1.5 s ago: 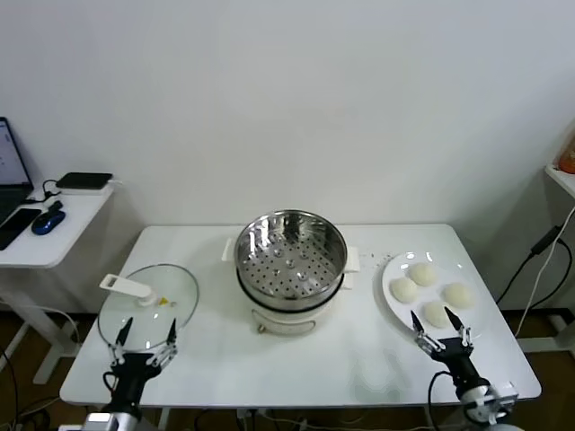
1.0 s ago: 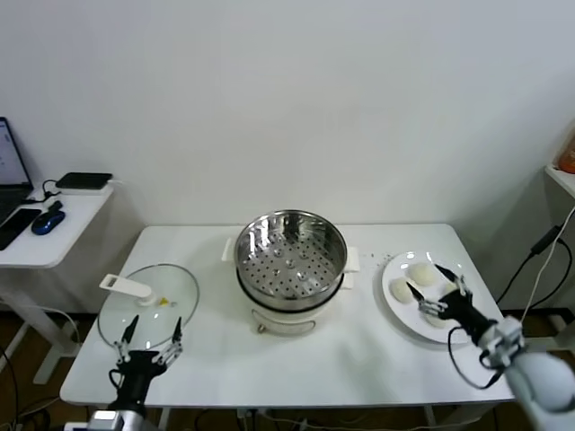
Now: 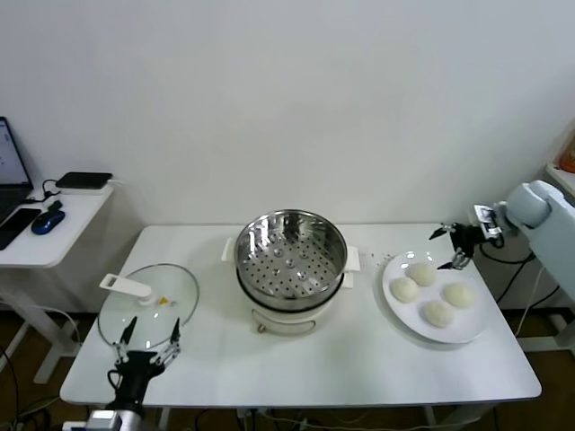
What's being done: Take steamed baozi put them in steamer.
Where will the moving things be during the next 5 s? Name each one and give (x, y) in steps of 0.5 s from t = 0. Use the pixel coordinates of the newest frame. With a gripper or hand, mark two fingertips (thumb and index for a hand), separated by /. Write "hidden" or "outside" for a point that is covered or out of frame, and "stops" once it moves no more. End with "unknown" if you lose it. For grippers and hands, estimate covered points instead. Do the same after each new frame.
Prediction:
white baozi: (423, 274) (423, 274) (423, 274) (423, 274) (423, 274) (424, 274) (424, 273) (425, 273) (414, 249) (391, 232) (350, 228)
robot's right gripper: (433, 239)/(442, 268) (427, 249)/(438, 276) (422, 256)/(434, 283) (419, 258)/(431, 285) (417, 259)/(429, 285) (417, 259)/(428, 284) (418, 262)/(428, 285) (419, 260)/(430, 281) (409, 237)/(422, 256) (373, 201)/(390, 219) (320, 190)/(342, 203)

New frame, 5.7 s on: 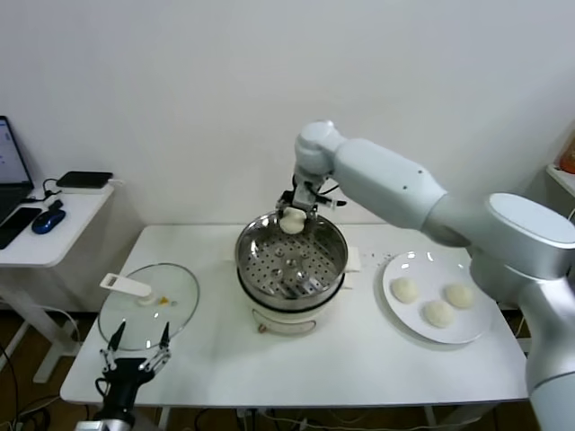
white baozi: (293, 221) (292, 232) (293, 241) stops
human hand: outside outside outside outside outside outside (5, 232)/(21, 230) (21, 223)/(40, 219) (34, 216)/(55, 209) stops
robot's right gripper: (281, 219)/(304, 226) (281, 231)/(305, 237) (280, 236)/(305, 241) (281, 232)/(311, 237) (300, 213)/(330, 228) (369, 208)/(385, 236) (404, 241)/(413, 270) (409, 262)/(415, 290) (404, 272)/(410, 300) stops

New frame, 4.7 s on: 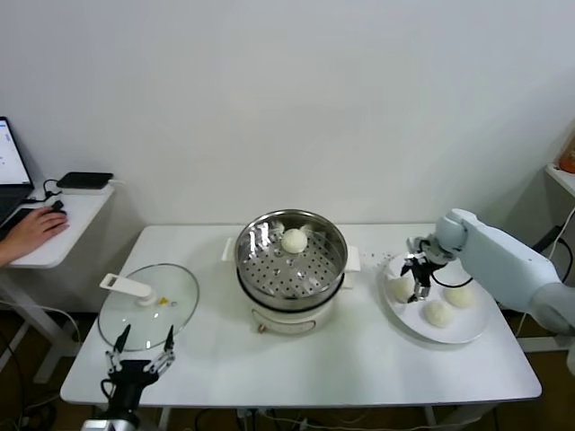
white baozi: (404, 289) (404, 289) (402, 286) (402, 253) (365, 214) (329, 211) (293, 231) (263, 250) (261, 258) stops
robot's left gripper: (130, 320)/(172, 320) (130, 320)/(172, 321) (129, 320)/(171, 321) (129, 315)/(172, 315) (134, 308)/(177, 309) (136, 303)/(179, 306) (135, 305)/(178, 307) (135, 310)/(178, 312) stops
robot's right gripper: (404, 274)/(410, 301) (402, 277)/(408, 301) (403, 271)/(408, 295) (396, 233)/(402, 258) (364, 191)/(367, 215) (301, 191)/(304, 215) (269, 220)/(273, 244) (261, 241)/(265, 264) (259, 247)/(264, 271) (261, 246)/(266, 273) (276, 230)/(283, 258)

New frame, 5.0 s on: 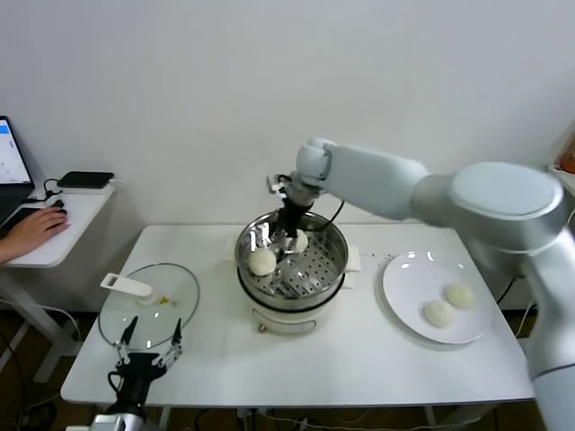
white baozi: (438, 313) (438, 313) (438, 313) (438, 313) (438, 313) (438, 313) (438, 313) (439, 310) (423, 293) (384, 261) (344, 228)
robot's right gripper: (276, 230)/(283, 258) (344, 222)/(354, 251) (416, 265)/(428, 295) (437, 291)/(450, 322) (439, 295)/(451, 325) (435, 297)/(448, 326) (434, 299)/(445, 327) (436, 299)/(446, 324) (422, 279)/(435, 304) (378, 234)/(401, 256) (327, 219)/(356, 231)

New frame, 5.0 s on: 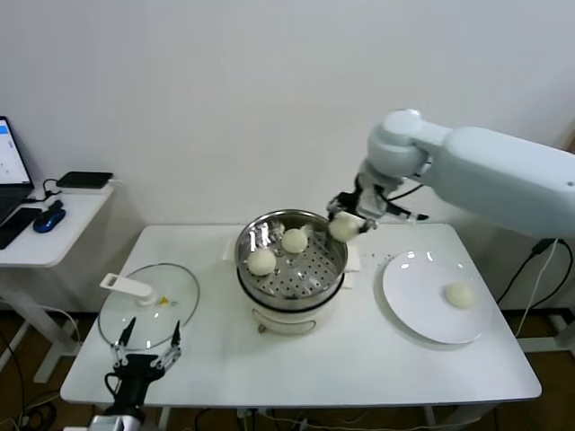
white baozi: (344, 228) (306, 251) (289, 271) (288, 282) stops
robot's right gripper: (327, 219)/(356, 231) (283, 242)/(313, 247) (271, 268)/(300, 270) (273, 280)/(303, 281) (273, 286)/(303, 286) (270, 281)/(306, 283) (284, 253)/(319, 265) (360, 218)/(380, 247) (439, 236)/(449, 267) (461, 267)/(474, 296) (459, 274)/(470, 303)

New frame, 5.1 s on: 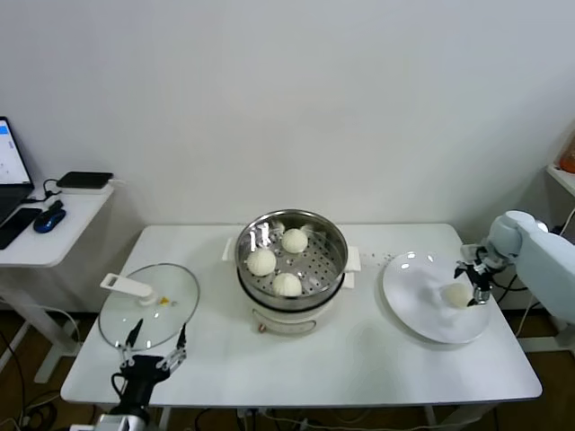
white baozi: (459, 295) (459, 295) (460, 294) (458, 286) (428, 243) (371, 212) (324, 222) (314, 246) (321, 259) (321, 261) (321, 264)
robot's left gripper: (142, 315)/(184, 318) (143, 314)/(185, 318) (143, 315)/(185, 319) (143, 315)/(184, 318) (145, 306)/(188, 309) stops
robot's right gripper: (457, 276)/(469, 305) (455, 279)/(466, 308) (456, 282)/(466, 306) (456, 276)/(465, 299) (427, 234)/(433, 257) (371, 199)/(375, 222) (324, 211)/(327, 234) (314, 236)/(318, 258) (320, 248)/(325, 270) (320, 247)/(326, 274) (316, 242)/(320, 269)

